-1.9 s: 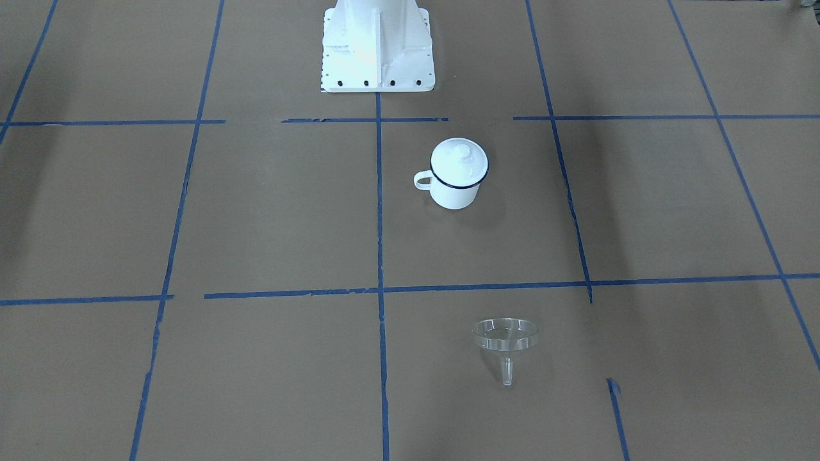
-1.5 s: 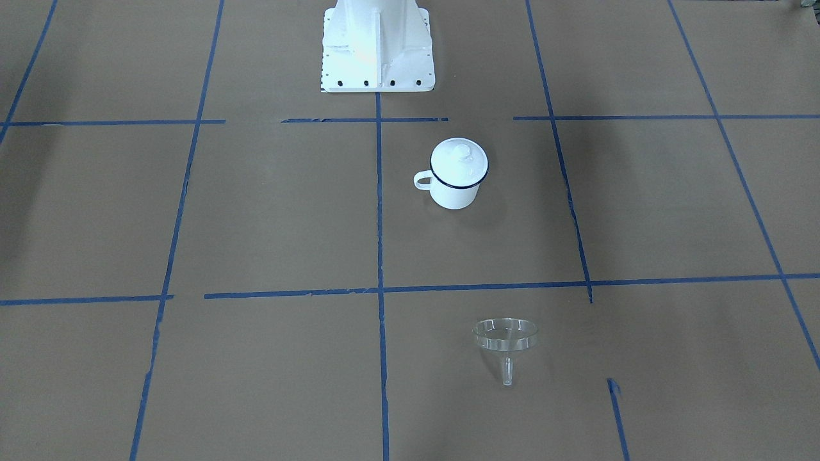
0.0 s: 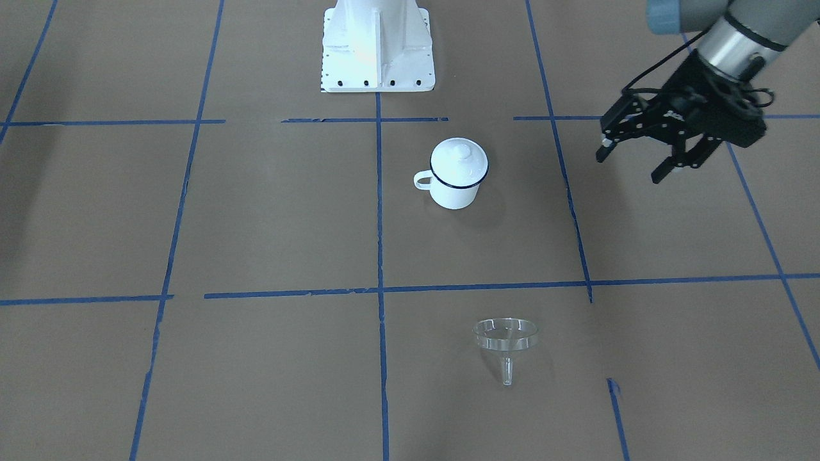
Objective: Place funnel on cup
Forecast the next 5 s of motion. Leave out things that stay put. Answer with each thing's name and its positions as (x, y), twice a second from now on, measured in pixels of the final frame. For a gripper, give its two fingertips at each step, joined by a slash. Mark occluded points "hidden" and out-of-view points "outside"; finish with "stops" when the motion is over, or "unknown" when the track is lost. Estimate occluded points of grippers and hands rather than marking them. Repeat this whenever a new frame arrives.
white round lid: (459, 160) (459, 160) (459, 160) (459, 160) (459, 160) (459, 160) (459, 160) (459, 160) (462, 159) (488, 152) (514, 145)
robot's left gripper: (654, 180)/(603, 160) (528, 152)/(477, 149) (487, 158)/(439, 162) (488, 156)/(442, 161) (480, 155)/(443, 160) (478, 153)/(442, 157) (478, 151)/(443, 155) (476, 153)/(447, 157) (478, 154)/(450, 157) (472, 153)/(456, 155) (483, 144)/(465, 145)

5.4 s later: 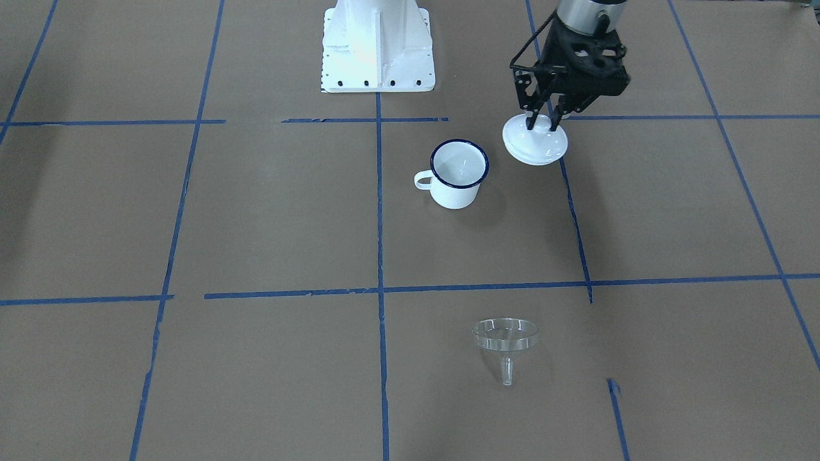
white round lid: (534, 140) (558, 171) (563, 186) (552, 187) (543, 187) stops
robot's left gripper: (547, 130)/(528, 129) (588, 159)/(570, 157) (577, 184)/(561, 182) (562, 183)/(546, 180) (556, 183)/(540, 181) (555, 185)/(530, 181) (549, 191)/(505, 191) (520, 222)/(498, 232) (488, 281)/(487, 298) (488, 302)/(491, 324) (504, 321)/(512, 340)

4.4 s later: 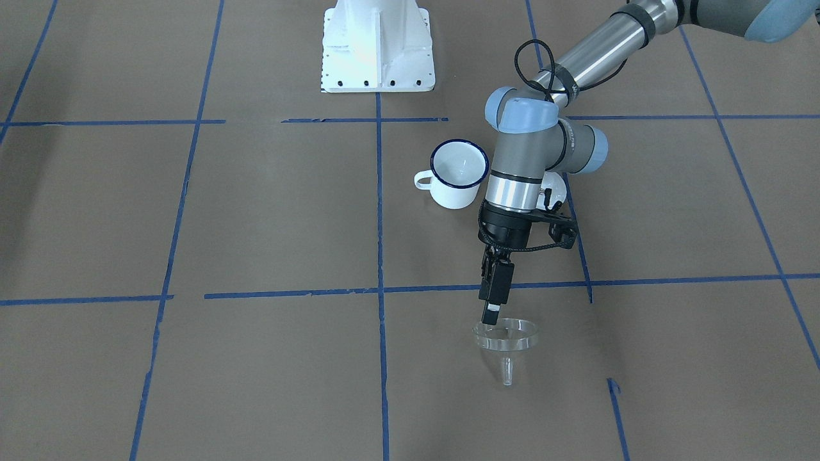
clear funnel: (506, 343) (506, 343) (506, 343) (498, 336) (486, 324) (473, 309) (458, 207) (481, 155) (493, 134) (483, 145) (471, 155)
robot's left gripper: (486, 300)/(488, 321) (498, 315)/(505, 335) (520, 332)/(530, 352) (518, 342)/(524, 355) (518, 348)/(518, 349) (482, 314)/(483, 315) (448, 205)/(448, 205) (464, 142)/(462, 142) (467, 138)/(465, 138) (458, 142)/(457, 142) (446, 158)/(445, 159)

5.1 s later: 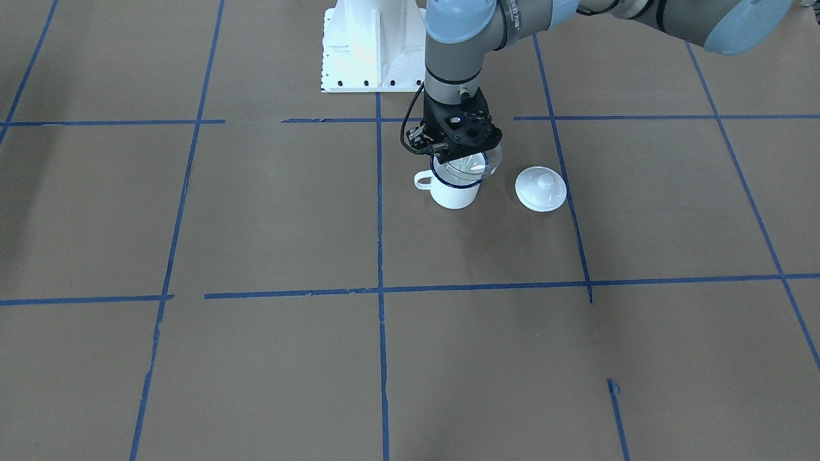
robot's left gripper: (445, 160)/(443, 161) (442, 170)/(440, 171) (452, 169)/(432, 174) (492, 152)/(444, 156) (662, 172)/(603, 164) outside/(813, 175) outside outside outside stops

